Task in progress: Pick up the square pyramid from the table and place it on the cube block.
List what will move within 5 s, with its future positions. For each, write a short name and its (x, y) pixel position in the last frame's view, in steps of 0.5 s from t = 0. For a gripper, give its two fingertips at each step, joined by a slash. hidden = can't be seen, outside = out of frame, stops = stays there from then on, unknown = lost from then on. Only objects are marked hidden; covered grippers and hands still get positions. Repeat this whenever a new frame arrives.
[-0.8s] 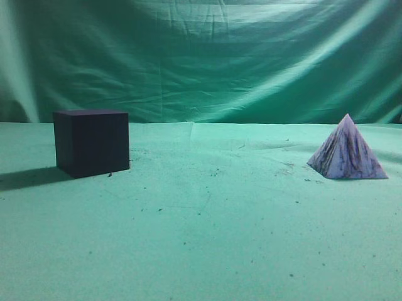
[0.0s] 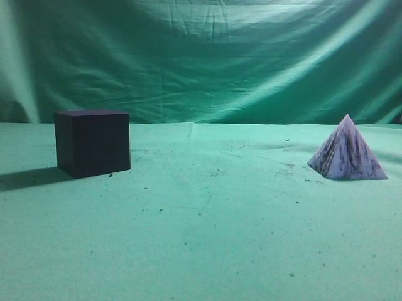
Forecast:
marbled square pyramid: (347, 154) (347, 154) (347, 154) (347, 154) (347, 154) (347, 154) (339, 132) hidden (89, 82) (88, 83) (87, 87)
black robot gripper: outside outside outside (329, 82)/(356, 85) (318, 114)/(379, 111) (310, 158)/(379, 149) (307, 149)/(360, 139) outside (59, 92)/(111, 88) outside outside

